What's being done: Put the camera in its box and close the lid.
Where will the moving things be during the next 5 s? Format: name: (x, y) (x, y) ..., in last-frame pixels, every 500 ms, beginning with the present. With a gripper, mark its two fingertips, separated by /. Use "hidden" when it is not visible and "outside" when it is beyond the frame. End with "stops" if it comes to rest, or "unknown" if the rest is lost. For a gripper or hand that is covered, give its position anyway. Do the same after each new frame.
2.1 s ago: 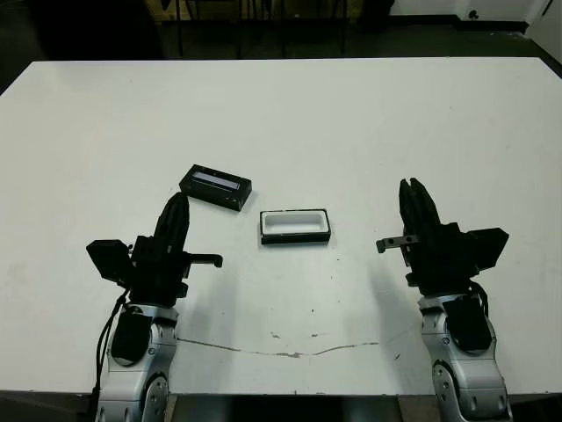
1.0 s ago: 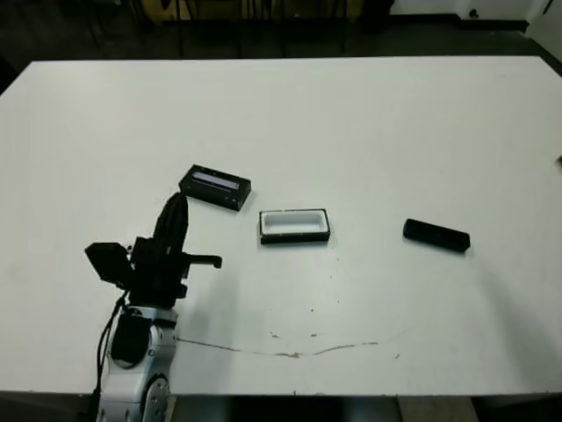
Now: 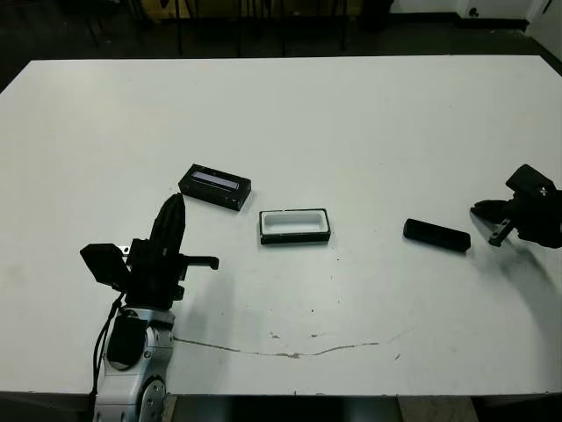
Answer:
black stick camera: (436, 236) (436, 236) (433, 241) (428, 246) stops
right gripper: (470, 209)/(475, 204) (459, 216)/(464, 211) (448, 234)/(453, 228) (443, 248)/(447, 241) (460, 243)/(465, 237) (480, 233)/(490, 225) (458, 240)/(483, 222) (436, 247)/(476, 219) (415, 257)/(468, 221) (403, 272)/(457, 239) (397, 270)/(446, 247)

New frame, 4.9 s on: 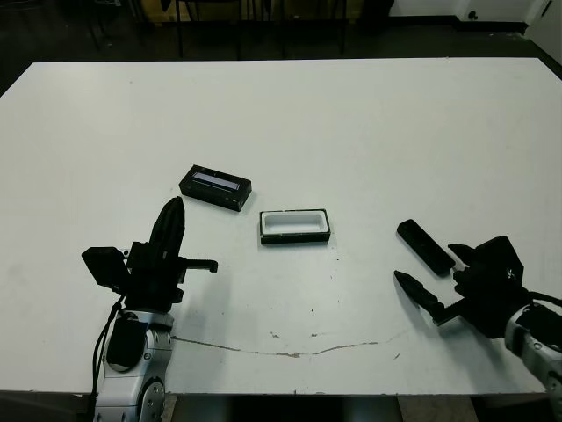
black stick camera: (426, 247) (426, 248) (427, 241) (427, 190) (374, 120) (320, 168) (321, 190) (319, 198) (311, 206) (310, 210) (307, 216)
right gripper: (394, 271)/(448, 245) (409, 266)/(439, 255) (422, 257)/(442, 248) (424, 210)/(448, 200) (380, 144)/(397, 123) (334, 180)/(338, 156) (336, 200)/(337, 175) (334, 207)/(335, 181) (328, 215)/(327, 189) (326, 218)/(325, 193) (323, 223)/(322, 199)

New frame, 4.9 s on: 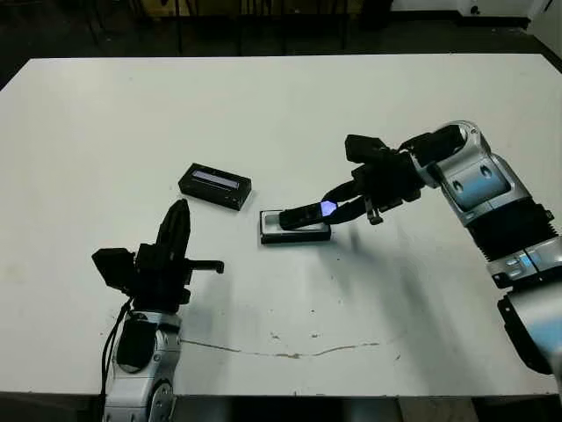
black stick camera: (308, 215) (304, 219) (293, 221) stops
left gripper: (179, 201)/(185, 200) (180, 202)/(186, 200) (182, 204)/(188, 202) (182, 204)/(188, 202) (181, 204)/(187, 203) (181, 205)/(187, 204) (159, 138)/(168, 138) (181, 149)/(188, 150) (203, 159)/(209, 161) (221, 169)/(226, 172) (222, 175)/(227, 177)
right gripper: (324, 222)/(323, 198) (320, 226)/(319, 202) (310, 229)/(309, 207) (309, 229)/(308, 207) (324, 207)/(322, 171) (332, 155)/(355, 89) (370, 165)/(402, 132) (370, 174)/(393, 150) (371, 183)/(385, 168) (371, 191)/(377, 184) (370, 198)/(376, 192)

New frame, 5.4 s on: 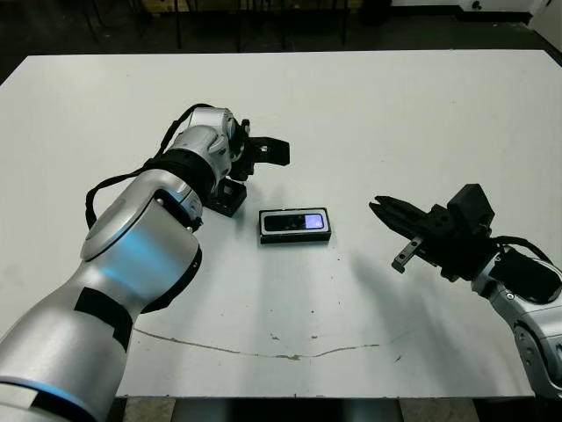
black box lid: (212, 191) (210, 192) (200, 199) (189, 204) (171, 205) (160, 207) stops
left gripper: (223, 179)/(228, 181) (227, 180)/(233, 182) (219, 193)/(226, 197) (209, 205)/(215, 209) (190, 218)/(196, 222) (217, 200)/(222, 205) (206, 141)/(214, 145) (160, 142)/(185, 152) (132, 172)/(183, 188) (125, 178)/(187, 191) (130, 187)/(183, 197)
right gripper: (369, 204)/(375, 198) (369, 205)/(375, 199) (368, 205)/(374, 199) (367, 204)/(374, 198) (367, 204)/(373, 198) (367, 204)/(373, 198) (365, 206)/(371, 199) (359, 212)/(365, 205) (353, 220)/(358, 214) (352, 225)/(357, 219) (353, 226)/(357, 219)

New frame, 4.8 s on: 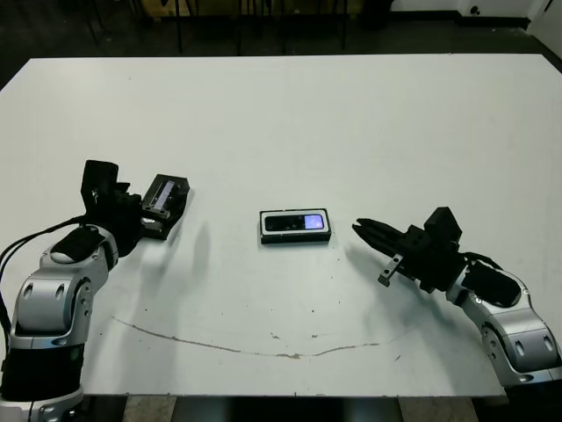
black box lid: (162, 207) (157, 206) (152, 204) (163, 205) (185, 182) (218, 158) (260, 185) (285, 204) (285, 212) (290, 221) (296, 225)
left gripper: (129, 184)/(186, 195) (131, 193)/(179, 200) (134, 201)/(173, 206) (145, 203)/(181, 212) (166, 175)/(200, 197) (200, 147)/(227, 177) (244, 171)/(260, 201) (270, 187)/(279, 218) (269, 193)/(278, 226) (277, 203)/(284, 237) (283, 207)/(292, 242)
right gripper: (352, 226)/(357, 220) (353, 225)/(358, 219) (354, 224)/(360, 218) (355, 226)/(360, 219) (359, 223)/(364, 217) (372, 208)/(378, 202) (393, 186)/(399, 181) (404, 174)/(411, 169) (402, 177)/(409, 172) (402, 180)/(409, 175) (402, 183)/(408, 178)

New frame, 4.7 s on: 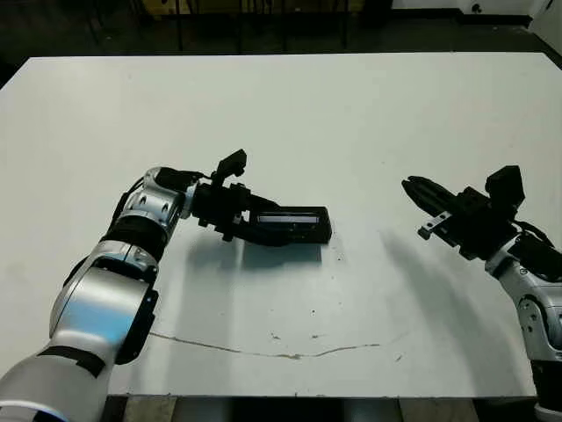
black box lid: (292, 225) (298, 224) (278, 196) (263, 177) (266, 191) (268, 198) (282, 203) (287, 209) (291, 215) (294, 219) (295, 220)
left gripper: (280, 208)/(288, 242) (285, 207)/(294, 242) (266, 182)/(279, 214) (251, 167)/(267, 196) (253, 181)/(269, 210) (255, 187)/(271, 214) (266, 194)/(283, 221) (271, 199)/(287, 228) (276, 202)/(286, 234) (280, 205)/(285, 239) (281, 206)/(288, 240)
right gripper: (402, 182)/(408, 177) (402, 184)/(408, 178) (400, 185)/(407, 180) (399, 187)/(405, 182) (399, 191)/(406, 186) (400, 194)/(407, 189) (401, 194)/(407, 188) (401, 193)/(407, 188) (402, 196)/(408, 191) stops

